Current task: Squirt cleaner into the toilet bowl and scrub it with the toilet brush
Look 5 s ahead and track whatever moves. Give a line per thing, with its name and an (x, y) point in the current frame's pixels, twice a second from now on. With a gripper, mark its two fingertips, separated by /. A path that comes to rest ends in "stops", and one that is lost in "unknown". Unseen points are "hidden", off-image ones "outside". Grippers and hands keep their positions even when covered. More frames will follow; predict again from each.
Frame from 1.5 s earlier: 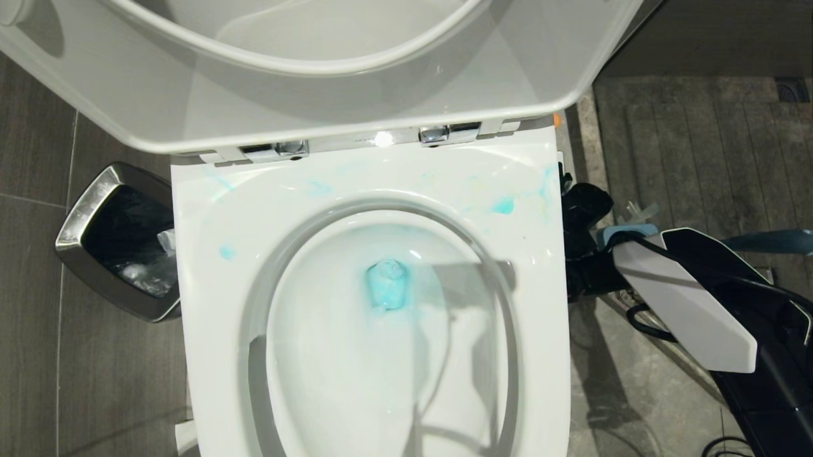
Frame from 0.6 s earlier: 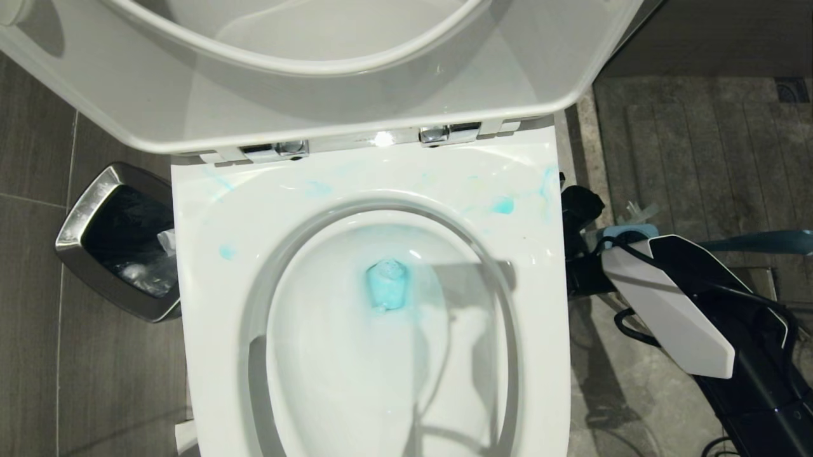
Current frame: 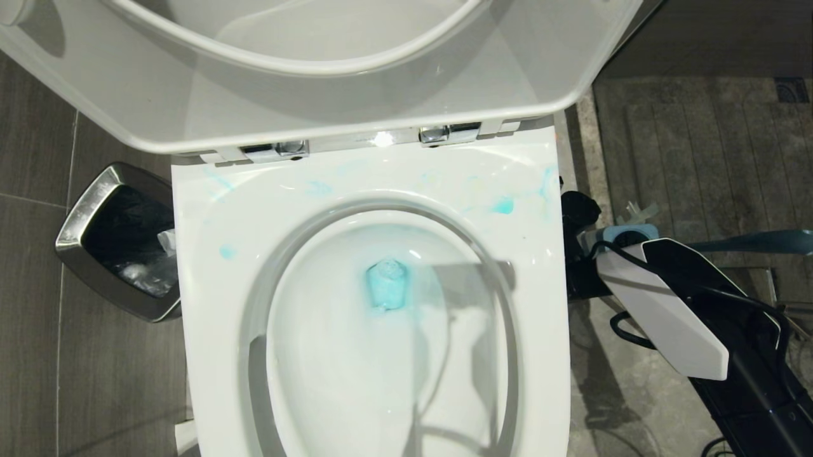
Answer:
robot's right gripper: (501, 161)/(534, 156) (496, 169)/(540, 162) (514, 187)/(565, 174) (605, 166)/(607, 165) (654, 199)/(656, 199) (657, 282)/(659, 281) (667, 320)/(669, 320) (719, 327)/(721, 327) (705, 318)/(706, 318) (673, 316)/(715, 312) (663, 297)/(727, 288)

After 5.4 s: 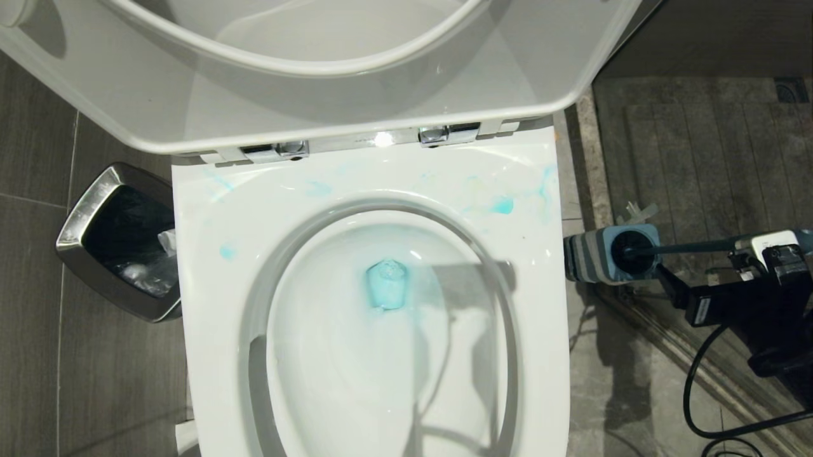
blue toilet brush with black bristles: (714, 248) (711, 241) (709, 235) (700, 224) (691, 213) (696, 217) (718, 228) (743, 238) (734, 215) (742, 205) (747, 203)
robot's right gripper: (659, 275)/(731, 263) (649, 254)/(723, 240) (644, 228)/(721, 212) (648, 223)/(696, 212) (673, 216)/(682, 213) (679, 223)/(687, 221) (716, 233)/(726, 231) (774, 226)/(786, 224) (808, 168)/outside outside outside

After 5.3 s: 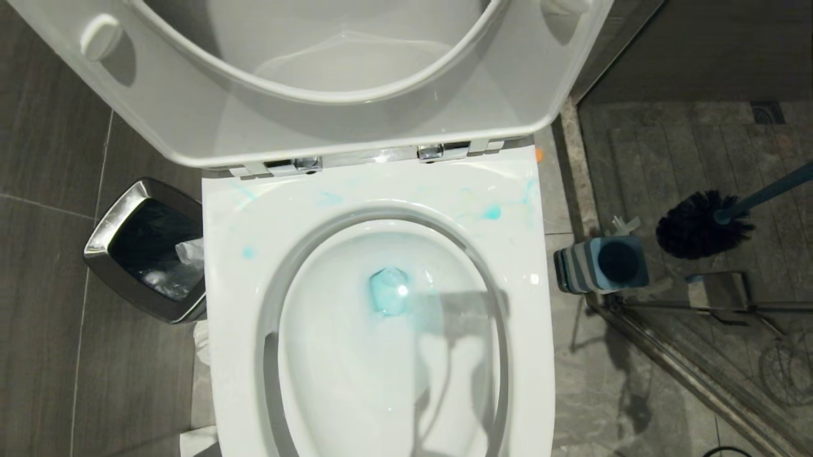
blue toilet brush with black bristles: (748, 202) (749, 205) (748, 205) (741, 201) (721, 199) (642, 202) (543, 206) (467, 220) (438, 252) (410, 283) (392, 305)
white cleaner bottle with orange cap: (523, 173) (511, 192) (503, 210) (494, 230) (488, 251) (486, 258) stops
robot's right gripper: outside outside outside outside (791, 146)/(802, 141) (687, 154)/(698, 149) (541, 178)/(550, 174) (440, 237)/(449, 232) (414, 279)/(422, 275) (400, 286)/(407, 283) (388, 300)/(394, 298)

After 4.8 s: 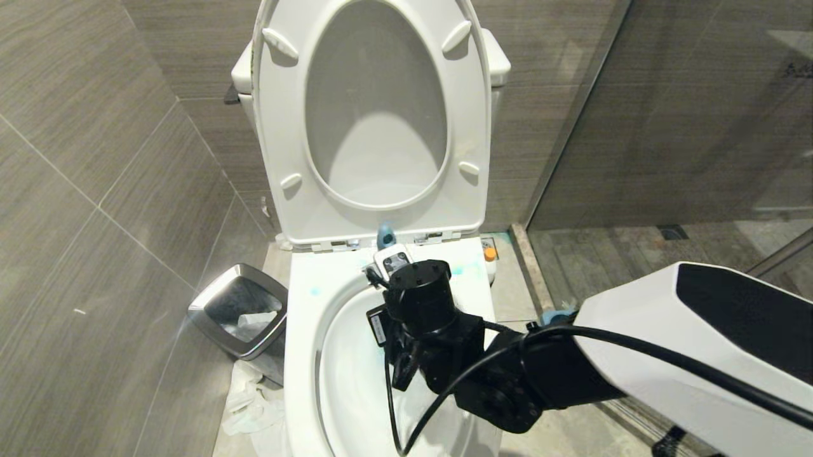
blue toilet brush with black bristles: (393, 302) (391, 308) (389, 297) (387, 288) (384, 305) (382, 299) (381, 275) (364, 288) (340, 308) (338, 346) (357, 371)
robot's right gripper: (391, 292)/(397, 289) (388, 304)/(393, 301) (386, 285)/(391, 283) (384, 265)/(390, 262) (380, 296)/(385, 294) (375, 292)/(381, 289) (374, 262)/(381, 259) (363, 255)/(369, 252) (329, 279)/(336, 276) (323, 320)/(330, 316) (344, 354)/(352, 349)

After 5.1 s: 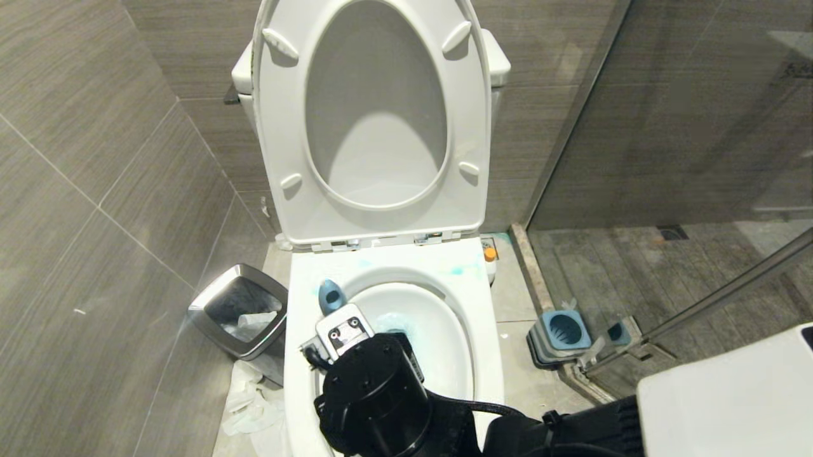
blue toilet brush with black bristles: (360, 374) (387, 352) (414, 329) (438, 307) (411, 289) (384, 272) (354, 288) (345, 323) (364, 361) (406, 369) (437, 341)
robot's right gripper: (349, 357)/(356, 352) (389, 373)/(396, 368) (435, 339)/(442, 335) (437, 286)/(444, 284) (409, 261)/(416, 259) (380, 256)/(386, 254) (340, 269)/(347, 266) (330, 299)/(337, 296) (348, 352)/(356, 348) (401, 360)/(408, 356) (442, 327)/(449, 324)

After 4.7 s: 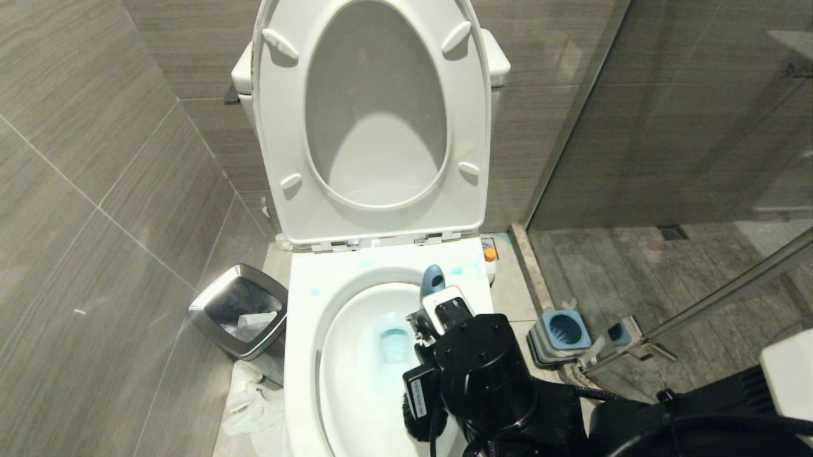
blue toilet brush with black bristles: (427, 362) (446, 322) (424, 306) (400, 290) (374, 283) (348, 321) (357, 371) (404, 356) (456, 330) (445, 279) (425, 284)
robot's right gripper: (423, 346)/(430, 343) (445, 306)/(453, 304) (431, 273)/(437, 271) (404, 261)/(410, 259) (363, 265)/(370, 264) (336, 301)/(342, 298) (338, 355)/(346, 351) (397, 369)/(404, 365) (454, 314)/(461, 312) (450, 263)/(457, 262) (406, 264)/(412, 263)

